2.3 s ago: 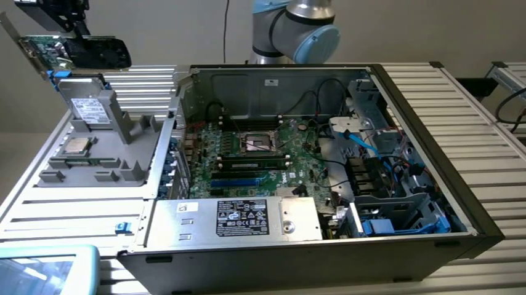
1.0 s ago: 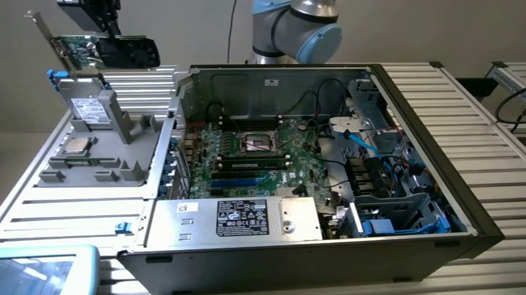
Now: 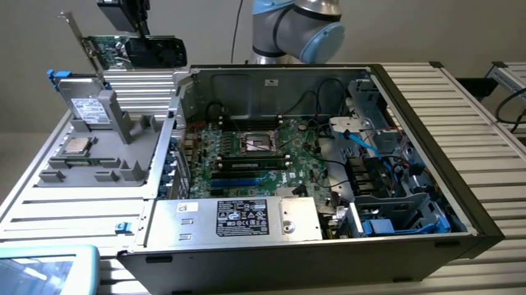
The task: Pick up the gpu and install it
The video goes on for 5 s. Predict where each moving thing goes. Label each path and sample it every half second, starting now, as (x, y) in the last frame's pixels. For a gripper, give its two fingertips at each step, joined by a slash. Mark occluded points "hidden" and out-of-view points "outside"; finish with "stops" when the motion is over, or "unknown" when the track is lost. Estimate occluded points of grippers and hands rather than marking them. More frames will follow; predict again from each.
green and black graphics card: (132, 52) (147, 52) (161, 52) (176, 52) (190, 52) (204, 52) (217, 52) (230, 52) (243, 52) (251, 52) (251, 52)
gripper: (144, 43)/(141, 49) (158, 43)/(155, 49) (172, 43)/(170, 49) (186, 43)/(184, 49) (200, 43)/(198, 49) (213, 43)/(212, 49) (227, 43)/(227, 49) (240, 43)/(240, 49) (254, 44)/(254, 49) (260, 44)/(260, 49) (261, 44)/(261, 49)

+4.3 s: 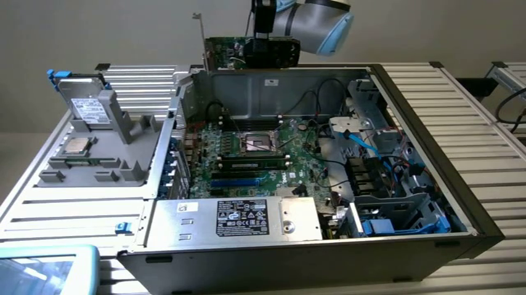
green and black graphics card: (251, 52) (251, 52) (251, 52) (252, 53) (252, 60) (252, 69) (251, 81) (248, 92) (244, 102) (240, 111) (230, 117)
gripper: (260, 44)/(260, 49) (260, 44)/(261, 49) (261, 44)/(261, 49) (261, 44)/(261, 49) (262, 50)/(262, 56) (262, 59)/(262, 65) (261, 71)/(262, 78) (261, 84)/(262, 91) (259, 95)/(259, 103) (251, 102)/(251, 110) (240, 108)/(240, 116)

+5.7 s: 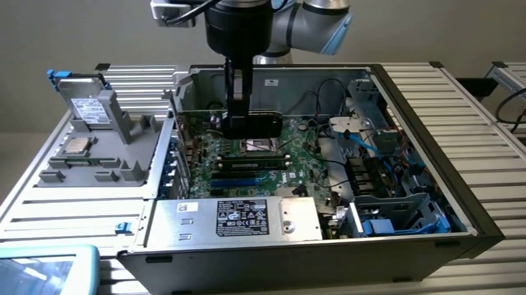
green and black graphics card: (229, 125) (230, 130) (230, 135) (230, 139) (230, 144) (230, 148) (230, 151) (229, 153) stops
gripper: (239, 116)/(239, 124) (239, 121)/(239, 129) (240, 127)/(239, 135) (240, 131)/(240, 140) (240, 136)/(240, 144) (240, 140)/(240, 148) (240, 142)/(240, 151) (240, 145)/(240, 153) (241, 148)/(240, 156) stops

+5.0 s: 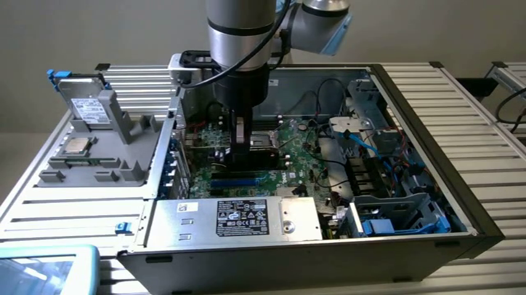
green and black graphics card: (229, 157) (228, 163) (227, 166) stops
gripper: (241, 151)/(241, 158) (239, 157)/(239, 165) (241, 158)/(241, 166) stops

